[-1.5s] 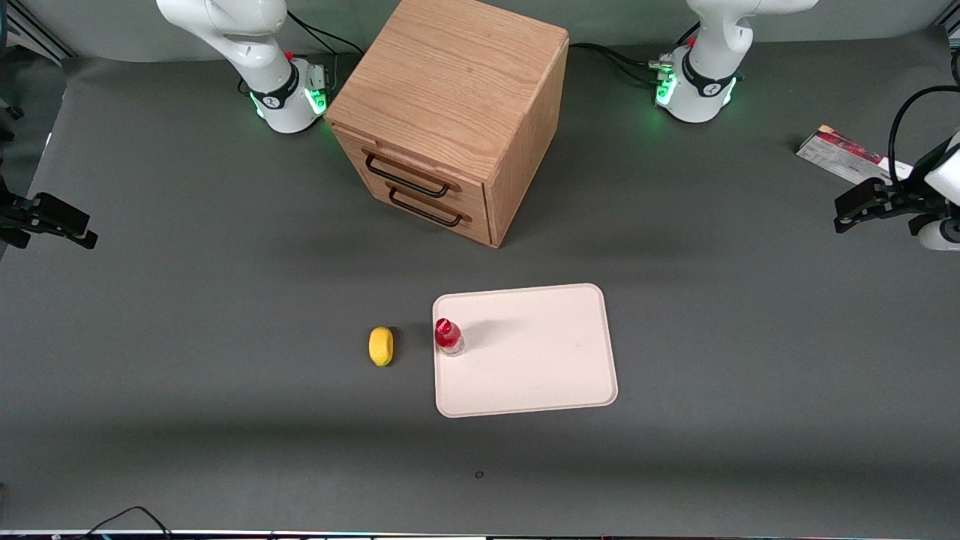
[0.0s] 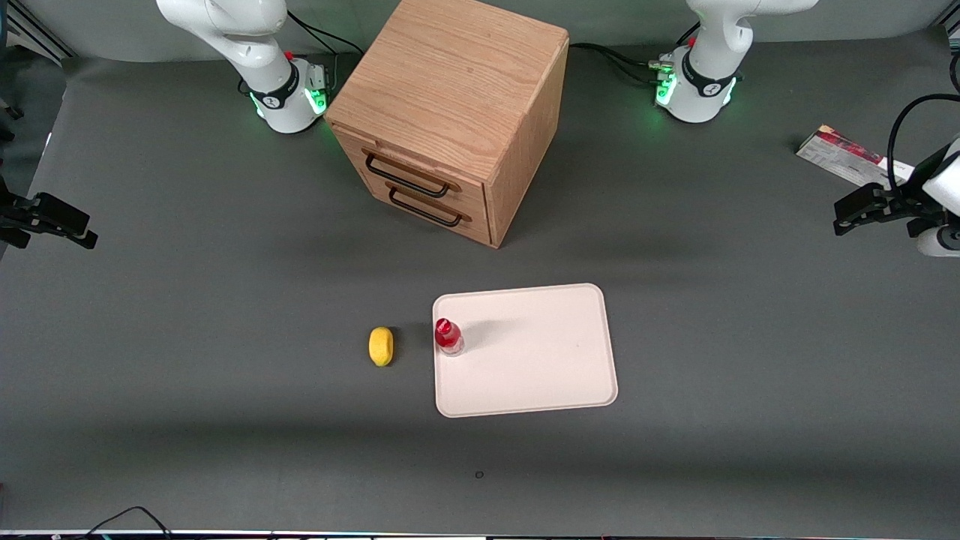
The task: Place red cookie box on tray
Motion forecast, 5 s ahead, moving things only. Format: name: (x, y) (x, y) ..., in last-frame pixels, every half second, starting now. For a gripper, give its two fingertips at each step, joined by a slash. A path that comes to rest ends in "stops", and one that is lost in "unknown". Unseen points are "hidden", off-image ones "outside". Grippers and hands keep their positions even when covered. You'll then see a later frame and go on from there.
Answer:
red cookie box: (859, 164) (859, 164) (859, 164) (859, 164) (859, 164) (859, 164) (860, 163) (861, 162) (861, 162) (882, 164) (911, 179)
right gripper: (835, 229)/(837, 206) (866, 216)/(868, 198) (896, 202)/(899, 191) (916, 188)/(920, 182) (889, 173)/(895, 166) (866, 169)/(874, 159) (859, 166)/(869, 156) (857, 164)/(867, 153) (856, 162)/(866, 152) (880, 163)/(889, 154) (908, 177)/(917, 168)

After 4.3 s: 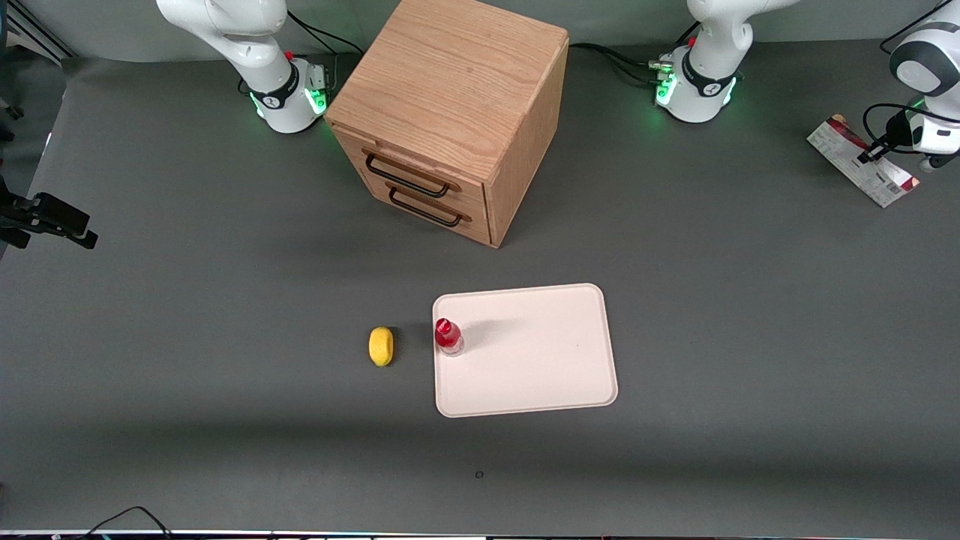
red cookie box: (862, 160) (914, 169) (900, 196) (883, 225) (845, 252) (693, 276) (616, 308) (592, 333) (584, 342) stops
right gripper: (859, 160)/(869, 152) (913, 168)/(922, 159) (895, 192)/(905, 184) (873, 218)/(886, 211) (830, 243)/(844, 237) (669, 268)/(687, 264) (596, 301)/(614, 298) (576, 328)/(594, 325) (571, 336)/(590, 333) (568, 338)/(591, 334) (588, 327)/(599, 316)

